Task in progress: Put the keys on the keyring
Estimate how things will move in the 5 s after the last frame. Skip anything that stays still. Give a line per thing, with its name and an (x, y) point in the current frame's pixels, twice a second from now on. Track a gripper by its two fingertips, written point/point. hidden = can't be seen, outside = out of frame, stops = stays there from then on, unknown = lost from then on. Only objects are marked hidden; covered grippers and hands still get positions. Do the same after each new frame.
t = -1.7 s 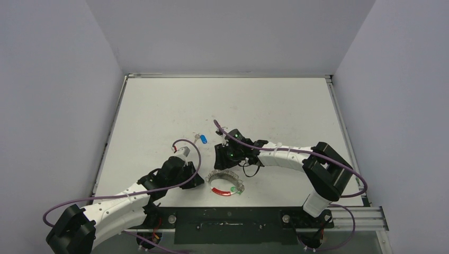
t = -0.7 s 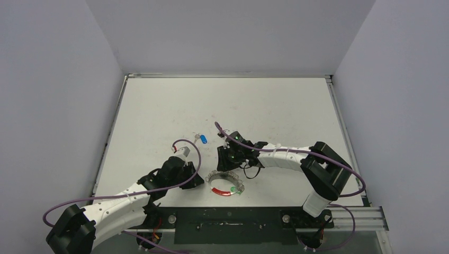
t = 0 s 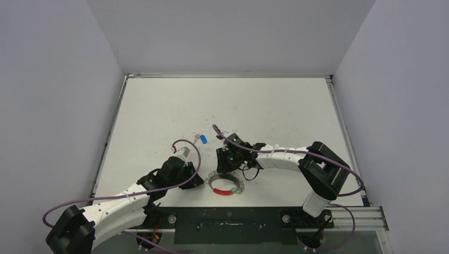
large metal keyring with red grip: (224, 183) (224, 183) (224, 183) (224, 183) (224, 183) (223, 182) (222, 181) (221, 181) (220, 178) (219, 175) (217, 184)
robot's left gripper: (199, 181)/(203, 181) (199, 181)/(202, 181) (198, 180)/(201, 180) (198, 177)/(201, 178) (198, 176)/(201, 176) (197, 176)/(201, 177) (197, 176)/(201, 177) (197, 176)/(201, 177) (197, 175)/(201, 176) (201, 164)/(204, 166) (201, 160)/(203, 164)

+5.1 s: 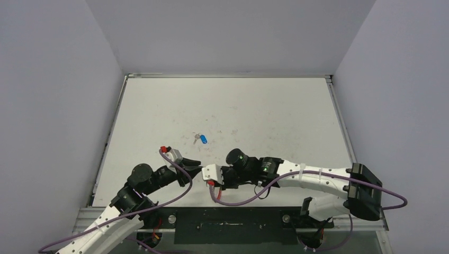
large metal keyring with red grip: (217, 188) (215, 189) (212, 190) (212, 190) (214, 187) (216, 189) (220, 191) (218, 189) (220, 181) (224, 173) (220, 178)
robot's left gripper: (201, 162)/(203, 166) (203, 166)/(205, 170) (208, 170)/(211, 174) (212, 177)/(213, 181) (213, 181)/(214, 184) (213, 179)/(215, 182) (215, 184)/(216, 186) (214, 182)/(214, 184) (210, 175)/(211, 178) (207, 171)/(208, 174) (206, 172)/(208, 175)
robot's right gripper: (217, 184)/(216, 183) (217, 191)/(217, 189) (215, 183)/(215, 182) (216, 181)/(216, 179) (217, 178)/(217, 176) (217, 178)/(218, 176) (218, 179)/(218, 177) (220, 178)/(220, 177) (221, 175)/(222, 173) (230, 157)/(230, 155) (222, 182)/(222, 181)

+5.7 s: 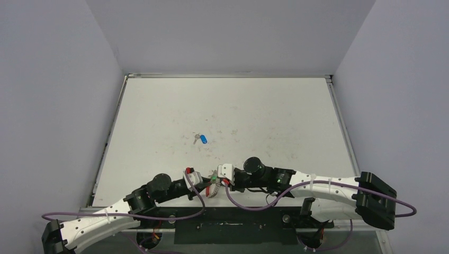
large metal keyring with red grip: (213, 186) (217, 189) (219, 191) (219, 192) (221, 192) (220, 191) (212, 185) (199, 180) (192, 181) stops
robot's left gripper: (210, 180)/(212, 183) (216, 182)/(217, 186) (217, 183)/(218, 185) (217, 181)/(218, 185) (218, 182)/(218, 184) (217, 183)/(217, 185) (211, 180)/(211, 182) (192, 166)/(193, 168) (186, 171)/(186, 173) stops
robot's right gripper: (221, 184)/(221, 182) (220, 184)/(220, 182) (220, 184)/(220, 182) (220, 185)/(220, 183) (220, 184)/(220, 183) (220, 184)/(224, 160) (221, 159)/(235, 141) (207, 131)/(220, 124) (198, 134)/(204, 131) (197, 134)/(200, 133) (201, 137)/(202, 136)

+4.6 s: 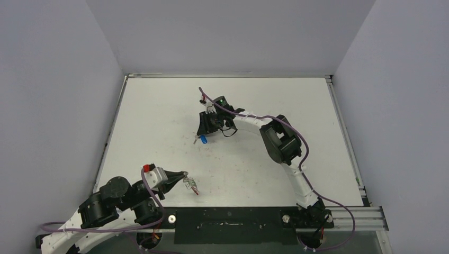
large metal keyring with red grip: (190, 184) (194, 184) (206, 186) (214, 187) (220, 188) stops
key with blue tag: (201, 139) (206, 142) (225, 149) (231, 165) (234, 181) (231, 185) (228, 186) stops
robot's left gripper: (184, 173)/(185, 175) (187, 173)/(188, 175) (203, 177)/(203, 178) (219, 178)/(220, 180) (224, 178)/(224, 180) stops
robot's right gripper: (197, 135)/(200, 134) (204, 138)/(204, 137) (223, 142)/(224, 141) (238, 161)/(239, 160) (233, 176)/(234, 175) (230, 181)/(230, 180) (226, 182)/(226, 180) (224, 180)/(225, 178) (226, 178)/(226, 176) (226, 177)/(227, 175) (225, 178)/(233, 168)

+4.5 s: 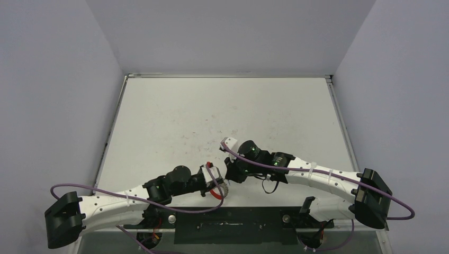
key with blue tag: (227, 182) (227, 184) (226, 188) (225, 192) (225, 193) (225, 193) (227, 192) stops
robot's right gripper: (226, 177)/(227, 175) (225, 178)/(233, 168) (228, 181)/(233, 166) (225, 187)/(224, 177) (223, 188)/(222, 181) (222, 189)/(222, 186) (223, 187)/(222, 185) (225, 181)/(225, 179) stops

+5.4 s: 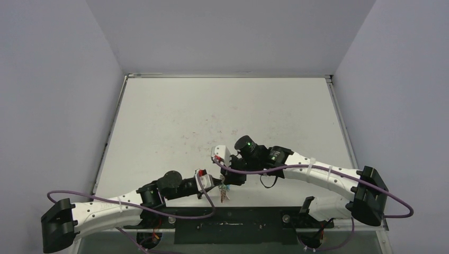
robot's right gripper: (224, 183)/(225, 179) (228, 177)/(229, 169) (223, 188)/(221, 176) (220, 185)/(220, 181) (223, 185)/(222, 183) (227, 182)/(227, 180) stops

